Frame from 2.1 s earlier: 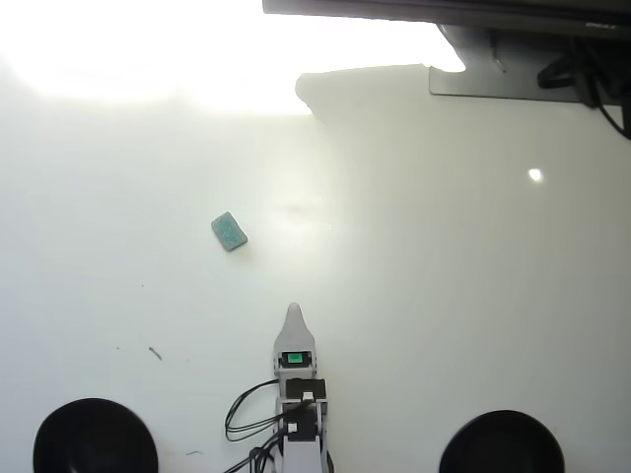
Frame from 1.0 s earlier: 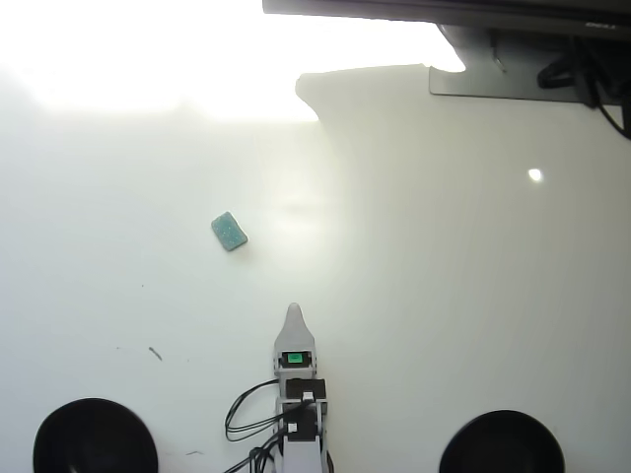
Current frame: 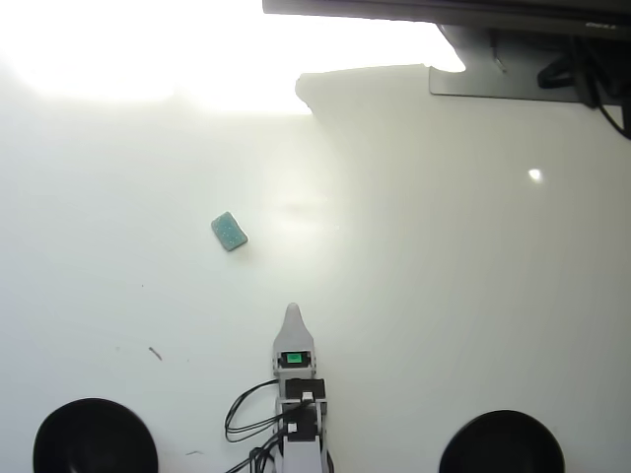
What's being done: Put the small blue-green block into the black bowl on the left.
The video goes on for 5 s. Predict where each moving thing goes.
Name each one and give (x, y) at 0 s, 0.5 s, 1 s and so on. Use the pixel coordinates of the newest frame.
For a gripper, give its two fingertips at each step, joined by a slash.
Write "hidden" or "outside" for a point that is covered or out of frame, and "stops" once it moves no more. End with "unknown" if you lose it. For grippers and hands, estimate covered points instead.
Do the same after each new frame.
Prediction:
gripper: (292, 305)/(291, 335) (284, 302)/(293, 331) (231, 307)/(260, 321) (199, 267)/(233, 272) (204, 233)/(238, 240) (209, 220)/(243, 227) (204, 220)/(237, 224) (207, 220)/(237, 223) (209, 212)/(235, 215) (223, 213)/(234, 215) (206, 214)/(217, 215)

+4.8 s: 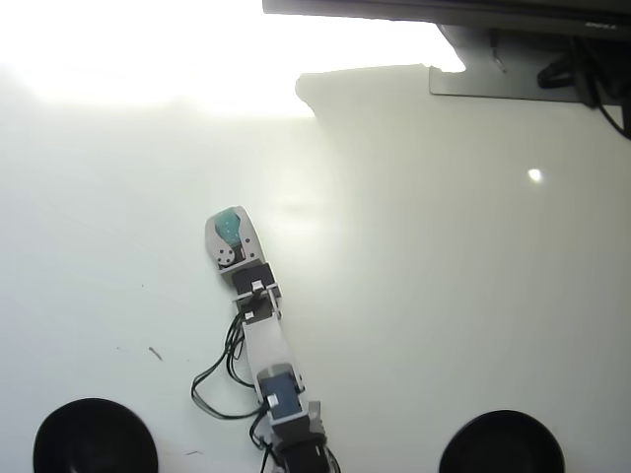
small blue-green block: (228, 228) (200, 242) (128, 315) (87, 403) (98, 461) (108, 467) (100, 462) (89, 458) (77, 453) stops
gripper: (215, 211)/(225, 212) (184, 230)/(194, 230) (109, 311)/(119, 308) (61, 413)/(70, 407) outside/(86, 468) (102, 470)/(112, 468) (102, 462)/(113, 460) (74, 466)/(101, 463) (69, 409)/(94, 413) (120, 314)/(137, 328) (197, 262)/(205, 282)

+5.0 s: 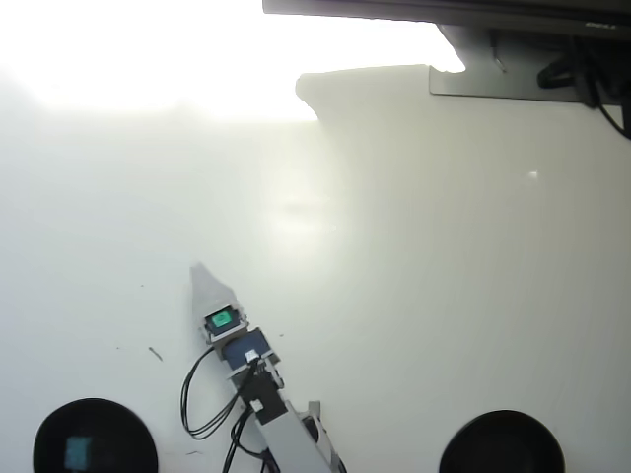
gripper: (197, 262)/(205, 282) (270, 256)/(270, 278) (299, 270)/(295, 290) (311, 264)/(308, 289) (316, 249)/(312, 274) (305, 266)/(303, 289) (308, 274)/(303, 298) (301, 282)/(297, 311) stops

